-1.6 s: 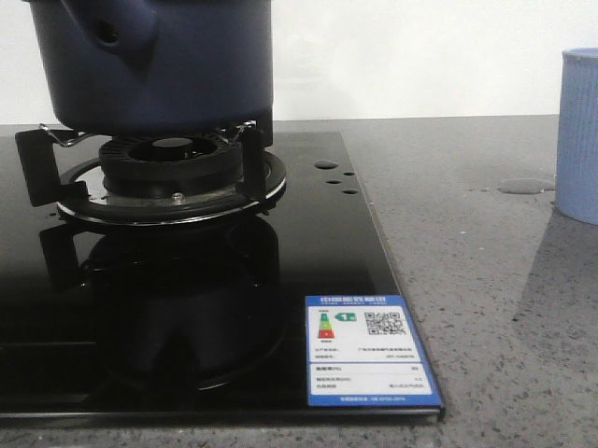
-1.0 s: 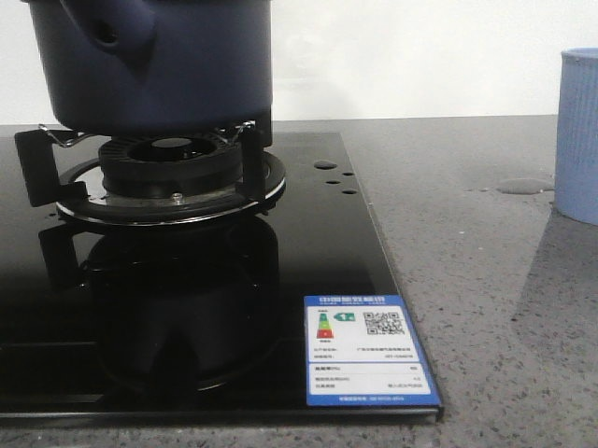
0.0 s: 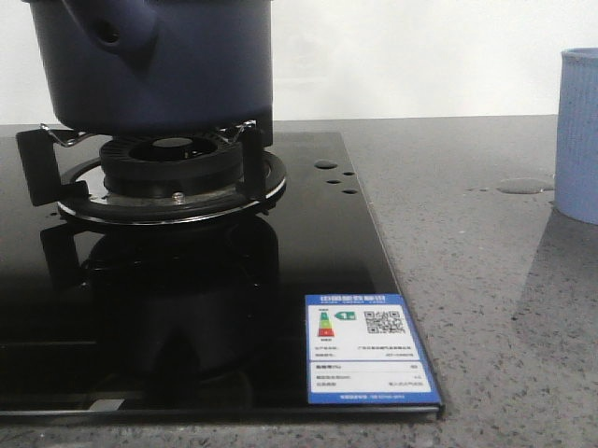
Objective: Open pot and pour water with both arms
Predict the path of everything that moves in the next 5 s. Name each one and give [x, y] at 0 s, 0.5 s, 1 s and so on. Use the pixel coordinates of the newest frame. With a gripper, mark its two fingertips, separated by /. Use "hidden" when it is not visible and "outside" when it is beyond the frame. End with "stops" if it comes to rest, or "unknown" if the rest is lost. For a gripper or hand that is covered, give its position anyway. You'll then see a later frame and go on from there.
right black gripper: outside outside outside outside outside [567, 121]/[596, 108] [544, 117]/[595, 107] [531, 116]/[590, 108] outside outside outside

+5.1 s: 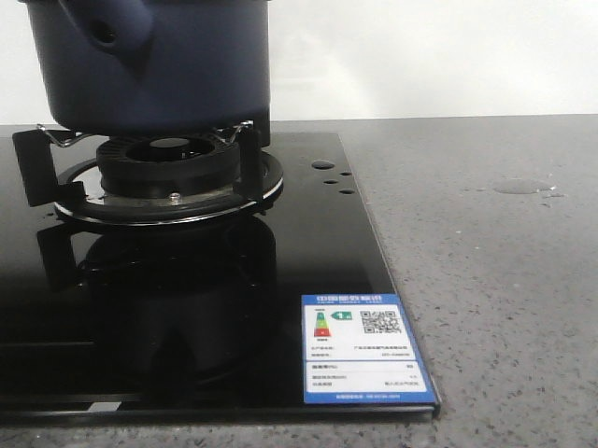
light blue ribbed cup: hidden hidden hidden hidden hidden hidden [564, 13] [560, 77] [561, 120] [560, 128] [559, 133]

